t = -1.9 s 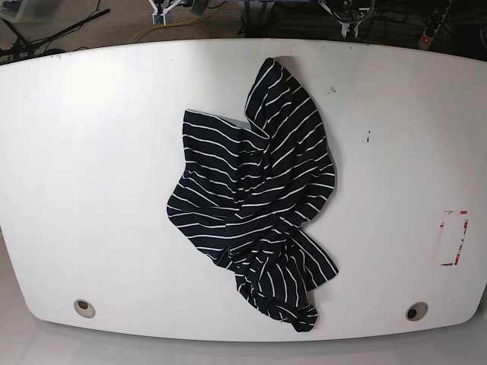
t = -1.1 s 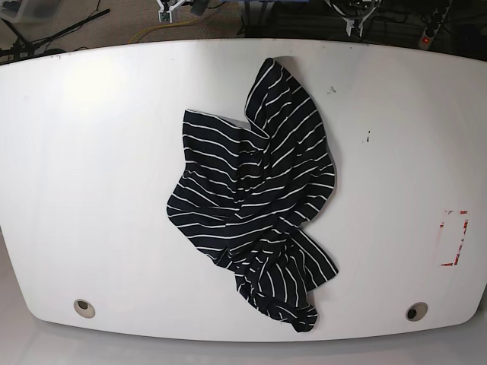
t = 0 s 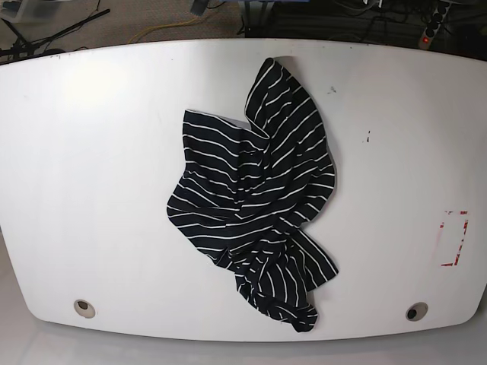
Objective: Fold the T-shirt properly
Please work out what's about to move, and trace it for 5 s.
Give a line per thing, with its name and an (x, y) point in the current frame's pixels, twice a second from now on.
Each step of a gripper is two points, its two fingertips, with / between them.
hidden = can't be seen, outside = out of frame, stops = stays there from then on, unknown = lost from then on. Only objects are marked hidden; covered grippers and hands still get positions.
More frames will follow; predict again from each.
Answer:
black T-shirt with white stripes: (259, 196) (259, 196) (259, 196) (259, 196) (259, 196) (259, 196) (257, 194) (255, 192) (261, 182) (279, 163) (302, 144)
robot's left gripper: outside (391, 4)/outside (410, 22)/(379, 18) (400, 73)/(361, 66) (337, 93)/(303, 70) (288, 95)/(260, 63) (287, 87)/(265, 55) (280, 72)/(278, 71) (335, 77)/(334, 76) (382, 79)/(380, 78) (424, 95)/(422, 94)
robot's right gripper: outside outside/(155, 0) (152, 25)/(142, 27) (154, 71)/(144, 72) (166, 83)/(132, 87) (167, 85)/(134, 89) (167, 86)/(134, 90) (169, 93)/(136, 98) (182, 148)/(148, 154) (196, 176)/(167, 187) (216, 199)/(191, 205)

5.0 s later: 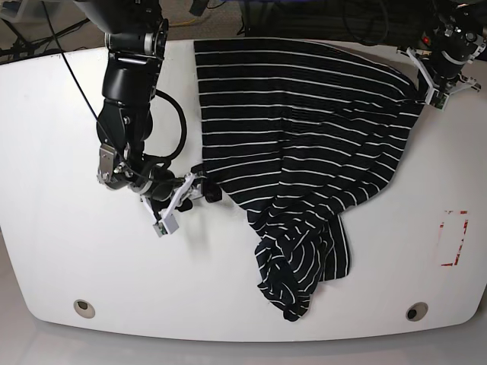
black T-shirt with white stripes: (302, 144) (323, 138) (323, 138) (322, 138) (319, 139) (306, 145) (284, 174) (262, 202) (269, 283) (285, 287) (265, 228)
robot's left gripper: (424, 95)/(422, 94) (445, 104)/(444, 103) (445, 105)/(443, 105) (441, 106)/(439, 105) (438, 107)/(436, 106) (440, 124)/(438, 123) (429, 165)/(427, 164) (414, 236)/(412, 235) (464, 325)/(462, 325) outside (469, 259)/(467, 258)
robot's right gripper: (216, 199)/(191, 205) (250, 212)/(226, 221) (282, 216)/(259, 232) (279, 205)/(255, 218) (282, 203)/(280, 204) (245, 194)/(244, 194) (206, 187)/(205, 187) (169, 256)/(167, 257) (134, 350)/(133, 351) (136, 361)/(135, 362) (151, 247)/(150, 248)

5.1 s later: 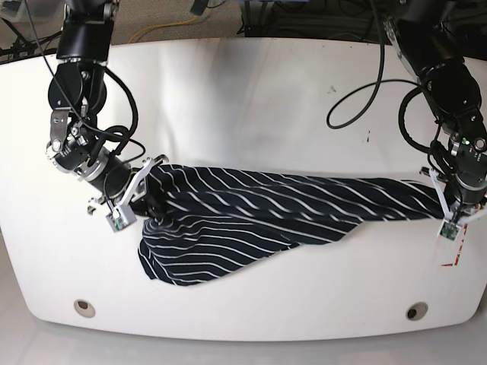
black T-shirt with white stripes: (259, 216) (254, 176) (264, 167) (273, 158) (282, 150) (282, 150) (277, 173) (270, 203) (263, 233) (270, 233) (277, 234)
robot's left gripper: (464, 231)/(463, 230) (456, 152)/(455, 151) (459, 125)/(457, 124) (460, 127)/(458, 126) (459, 126)/(458, 126) (460, 127)/(458, 126) (460, 127)/(458, 127) (462, 163)/(460, 163) (480, 254)/(479, 254) outside outside
robot's right gripper: (157, 225)/(156, 226) (167, 147)/(165, 147) (191, 118)/(172, 124) (168, 168)/(143, 169) (153, 205)/(129, 201) (167, 213)/(149, 209) (171, 212)/(170, 211) (142, 235)/(140, 235) (111, 309)/(110, 309) outside (85, 307)/(84, 307)

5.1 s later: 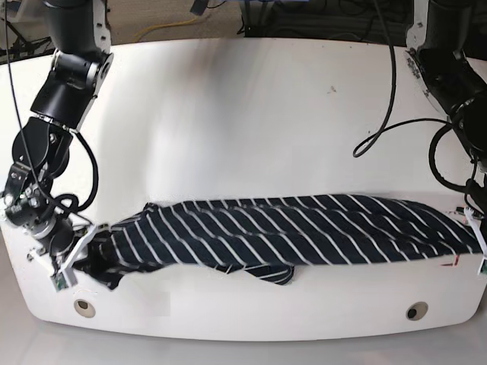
black T-shirt with white stripes: (279, 234) (275, 190) (272, 170) (263, 161) (263, 160) (263, 160) (263, 160) (263, 160) (263, 160) (245, 175) (232, 232)
robot's left gripper: outside (469, 180)/(468, 180) (458, 131)/(457, 130) (442, 114)/(441, 113) (443, 114)/(442, 113) (439, 122)/(437, 121) (437, 130)/(435, 130) (437, 130)/(435, 130) (437, 130)/(436, 130) (440, 158)/(439, 157) (441, 255)/(439, 255)
robot's right gripper: (89, 284)/(88, 284) (111, 186)/(109, 186) (111, 146)/(110, 146) (115, 136)/(98, 132) (113, 155)/(82, 155) (142, 210)/(113, 213) (162, 219)/(136, 220) (187, 218)/(168, 219) (188, 215)/(186, 215) (156, 232)/(154, 232) (117, 314)/(116, 315)

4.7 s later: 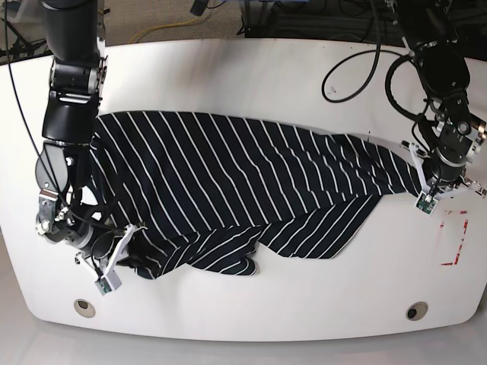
black T-shirt with white stripes: (231, 187) (232, 262) (240, 245) (248, 227) (254, 209) (255, 187) (254, 167) (252, 156) stops
robot's left gripper: (432, 193)/(430, 192) (459, 295)/(457, 294) outside outside (454, 191)/(453, 190) (457, 138)/(455, 137) (451, 118)/(450, 117) (460, 119)/(431, 102) (464, 151)/(432, 140) (474, 146)/(444, 140) (446, 145)/(417, 136)
robot's right gripper: (143, 258)/(141, 258) (101, 356)/(99, 357) outside (65, 307)/(64, 308) (102, 186)/(101, 186) (114, 132)/(112, 132) (113, 109)/(112, 109) (118, 96)/(93, 98) (110, 100)/(85, 102) (110, 108)/(84, 111) (101, 142)/(77, 141)

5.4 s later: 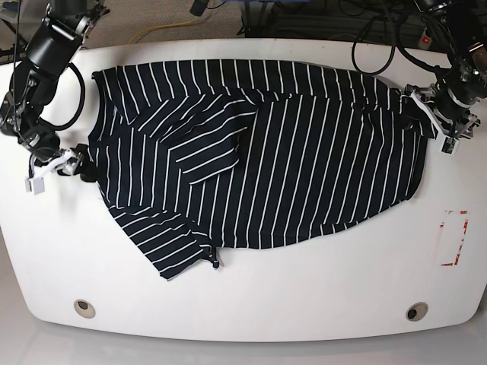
black T-shirt with white stripes: (252, 156) (254, 154) (258, 154) (263, 154) (264, 154) (265, 154) (267, 146) (268, 143) (268, 143) (269, 145) (274, 151)
robot's left gripper: (436, 144)/(405, 133) (437, 123)/(408, 114) (461, 119)/(431, 112) (475, 178)/(444, 177) (434, 189)/(407, 190) (411, 185)/(409, 185) (431, 156)/(425, 155) (461, 182)/(429, 175) (444, 181)/(415, 183) (416, 181)/(414, 181) (411, 228)/(408, 226)
robot's right gripper: (93, 182)/(73, 175) (99, 190)/(76, 183) (139, 200)/(123, 196) (135, 194)/(134, 194) (135, 194)/(134, 194) (136, 194)/(134, 194) (137, 194)/(135, 193) (140, 194)/(139, 194) (144, 195)/(142, 195) (145, 193)/(143, 192) (145, 190)/(143, 190)

